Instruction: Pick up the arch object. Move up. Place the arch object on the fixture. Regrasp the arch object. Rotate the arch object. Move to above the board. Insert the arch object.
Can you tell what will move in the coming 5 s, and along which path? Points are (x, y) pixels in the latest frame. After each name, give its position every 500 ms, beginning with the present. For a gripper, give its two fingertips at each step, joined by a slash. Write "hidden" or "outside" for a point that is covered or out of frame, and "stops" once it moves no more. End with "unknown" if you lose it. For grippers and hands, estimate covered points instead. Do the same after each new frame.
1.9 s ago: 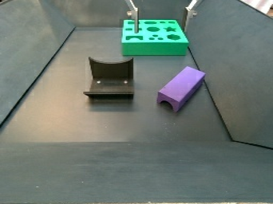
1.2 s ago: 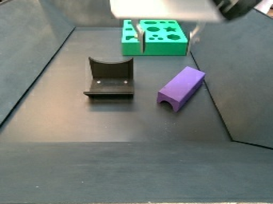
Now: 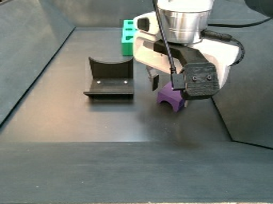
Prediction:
purple arch block: (181, 89) (179, 88) (179, 89) (178, 86) (178, 74) (179, 62) (183, 45) (173, 28) (153, 15) (134, 5) (116, 4)
gripper: (155, 90)/(184, 104) (162, 98)/(174, 104) (162, 99)/(174, 105) (159, 97)/(171, 103) (159, 89)/(171, 95) (160, 76)/(173, 82) (162, 57)/(177, 63) (166, 33)/(183, 38) (143, 21)/(159, 24) (123, 15)/(138, 18) (106, 14)/(122, 17)

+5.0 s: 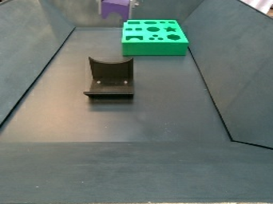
purple arch block: (116, 4) (108, 11) (108, 13) (109, 28) (109, 43) (110, 59) (110, 63) stops
gripper: (106, 14)/(122, 17) (99, 23)/(116, 25) (99, 26)/(117, 26) (103, 42)/(119, 41) (105, 68)/(119, 68) (104, 84)/(117, 84) (94, 82)/(124, 82) (90, 61)/(123, 61) (86, 40)/(121, 39) outside outside

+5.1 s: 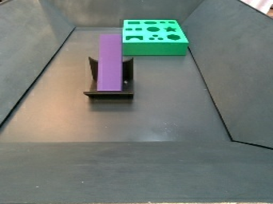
purple arch block: (110, 63) (110, 63) (110, 63) (110, 63) (110, 63) (110, 63) (110, 63) (112, 61) (124, 48) (143, 28) (172, 16)
gripper: outside outside outside outside outside (91, 11)/(126, 8) (94, 38)/(126, 35) (105, 50)/(118, 49) (115, 36)/(130, 35) (130, 12)/(148, 11) outside

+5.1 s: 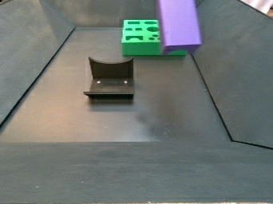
purple arch block: (178, 14) (176, 17) (168, 21) (171, 21) (175, 19) (177, 20) (177, 20) (176, 20) (176, 19) (176, 19) (175, 24)
gripper: outside outside outside outside/(183, 0) outside outside outside outside outside outside outside

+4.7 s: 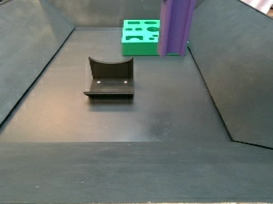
purple arch block: (176, 19) (175, 28) (174, 37) (172, 49) (170, 58) stops
gripper: outside outside (182, 28)/(166, 28) (178, 46)/(163, 47) (177, 46)/(163, 47) (184, 47)/(156, 47) (190, 28)/(155, 28) (193, 18)/(158, 18) (190, 16)/(161, 21) (185, 14)/(165, 22) (179, 13)/(172, 24)

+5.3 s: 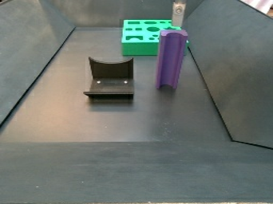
purple arch block: (170, 58) (170, 58) (170, 58) (170, 58) (170, 58) (170, 58) (170, 57) (171, 56) (169, 37) (168, 14) (167, 1)
gripper: (176, 12)/(176, 25) (170, 12)/(183, 25) (164, 13)/(189, 24) (160, 14)/(193, 23) (158, 16)/(195, 21) (158, 17)/(195, 19) (157, 37)/(191, 37) (164, 50)/(178, 50) (161, 29)/(177, 29) outside outside

